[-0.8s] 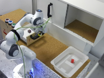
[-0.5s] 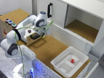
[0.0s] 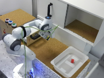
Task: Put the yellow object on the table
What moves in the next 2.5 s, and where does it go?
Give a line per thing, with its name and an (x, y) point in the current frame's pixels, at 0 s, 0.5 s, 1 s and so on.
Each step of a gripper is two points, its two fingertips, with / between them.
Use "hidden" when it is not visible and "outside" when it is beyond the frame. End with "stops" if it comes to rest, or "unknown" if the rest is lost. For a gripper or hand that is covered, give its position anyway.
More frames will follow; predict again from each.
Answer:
yellow die: (48, 39) (52, 43) (54, 45) (56, 47) (57, 48) (57, 48)
gripper: (49, 37)/(48, 36) (54, 42)/(52, 40) (57, 44)/(55, 43) (58, 45)/(56, 44) (61, 44)/(57, 42) (59, 40)/(54, 37)

